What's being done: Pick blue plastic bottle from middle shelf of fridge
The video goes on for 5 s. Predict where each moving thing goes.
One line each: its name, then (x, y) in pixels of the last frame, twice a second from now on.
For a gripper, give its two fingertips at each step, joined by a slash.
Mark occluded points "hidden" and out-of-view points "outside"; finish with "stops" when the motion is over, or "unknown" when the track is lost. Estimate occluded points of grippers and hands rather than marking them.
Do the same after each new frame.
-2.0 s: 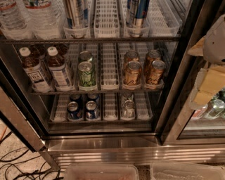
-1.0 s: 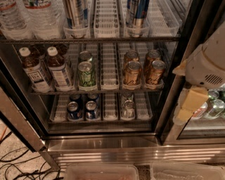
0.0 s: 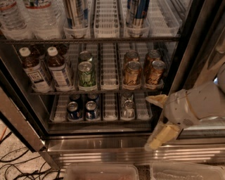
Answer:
robot gripper: (147, 149)/(146, 99) (140, 150)/(141, 98) (133, 150)/(135, 98) (125, 149)/(131, 97) (115, 145)/(130, 97) (107, 139)/(128, 93) (101, 134)/(128, 92) (93, 131)/(125, 92) (91, 131)/(124, 94) (88, 133)/(122, 96) (77, 134)/(113, 99)

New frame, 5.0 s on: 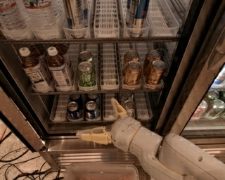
robot gripper: (77, 134)/(113, 99) (75, 130)/(113, 98) (74, 129)/(112, 97) (63, 134)/(104, 97) (49, 137)/(95, 98) (43, 131)/(89, 96) (37, 125)/(84, 95) (36, 123)/(85, 94) (36, 117)/(84, 89) (35, 110)/(84, 84) (37, 107)/(83, 82)

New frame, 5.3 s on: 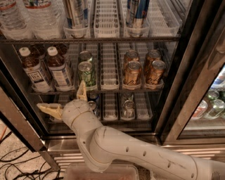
robot gripper: (37, 105)/(83, 81) (44, 99)/(76, 82) (46, 96)/(73, 83) (46, 95)/(74, 82) (45, 94)/(75, 79) (45, 90)/(75, 74) (46, 86)/(75, 71) (47, 83)/(75, 69) (49, 81)/(73, 69) (50, 79)/(71, 69) (50, 78)/(70, 69)

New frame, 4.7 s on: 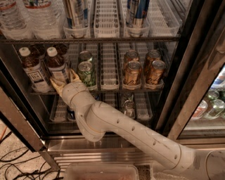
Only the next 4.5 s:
tea bottle with white cap: (58, 70) (58, 70) (57, 70) (52, 72) (49, 78) (49, 84) (50, 86) (53, 87) (57, 85) (57, 86)
robot gripper: (51, 78)/(70, 69) (50, 78)/(69, 68) (49, 77)/(68, 67) (44, 79)/(64, 66) (40, 87)/(60, 71) (41, 97)/(60, 78) (43, 101)/(62, 81) (44, 101)/(64, 82) (48, 100)/(67, 81) (49, 101)/(68, 82)

